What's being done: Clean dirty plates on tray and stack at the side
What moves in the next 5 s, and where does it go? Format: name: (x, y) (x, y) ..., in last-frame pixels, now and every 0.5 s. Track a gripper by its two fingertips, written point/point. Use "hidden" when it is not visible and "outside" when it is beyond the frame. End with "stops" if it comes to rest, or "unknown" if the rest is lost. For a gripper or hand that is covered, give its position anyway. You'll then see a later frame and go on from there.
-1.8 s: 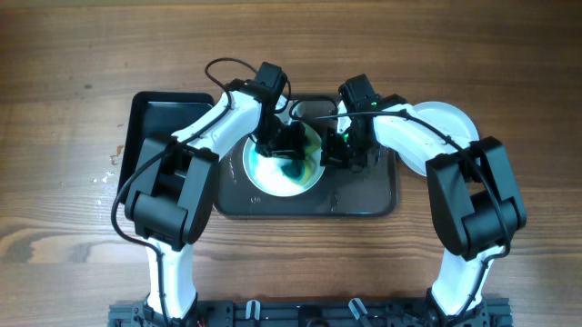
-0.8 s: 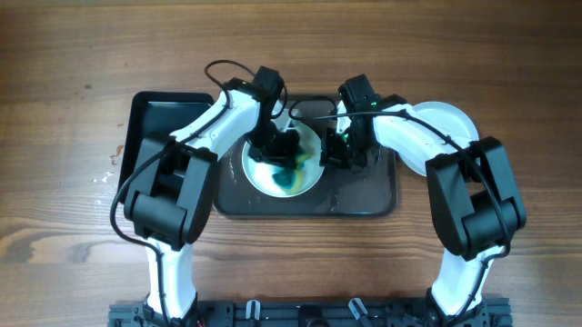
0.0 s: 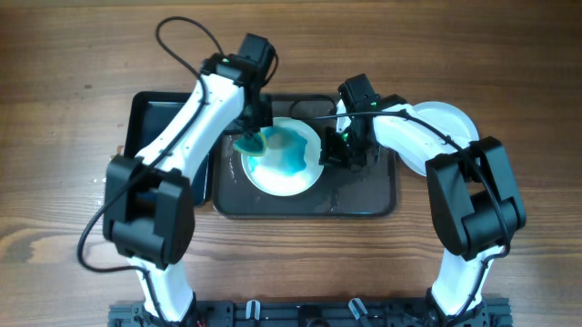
white plate: (283, 156) (306, 142) (326, 128) (346, 114) (342, 121) (367, 123) (446, 123) (438, 139) stops
green and yellow sponge: (250, 141) (226, 135) (226, 135) (226, 135) (226, 135) (226, 135) (226, 135) (208, 139) (183, 154) (178, 157) (177, 154)
robot's left gripper: (249, 127)/(250, 127) (225, 121)/(226, 121) (225, 120)/(226, 120) (225, 120)/(226, 120) (225, 121)/(226, 120) (225, 121)/(226, 120) (226, 120)/(226, 120) (215, 123)/(215, 123) (175, 143)/(175, 143) (158, 156)/(193, 149) (136, 130)/(181, 110)
robot's right gripper: (322, 163)/(322, 163) (350, 144)/(350, 144) (378, 132)/(379, 132) (379, 117)/(379, 117) (363, 133)/(364, 133) (414, 129)/(415, 129) (488, 150)/(489, 150) (456, 161)/(471, 172) (428, 137)/(443, 144) (409, 134)/(425, 140) (432, 129)/(482, 129)

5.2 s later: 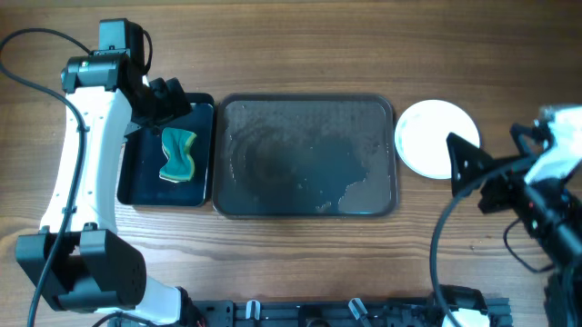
robot's left gripper: (136, 130)/(181, 110) (136, 130)/(181, 110) (136, 130)/(181, 110) (136, 130)/(181, 110) (136, 130)/(181, 110) (121, 102)/(168, 80) (128, 164)/(174, 147) (139, 179)/(183, 167) (137, 179)/(183, 169) stops
robot's right gripper: (450, 135)/(510, 126) (452, 134)/(516, 123) (408, 166)/(462, 148) (404, 172)/(452, 163) stops

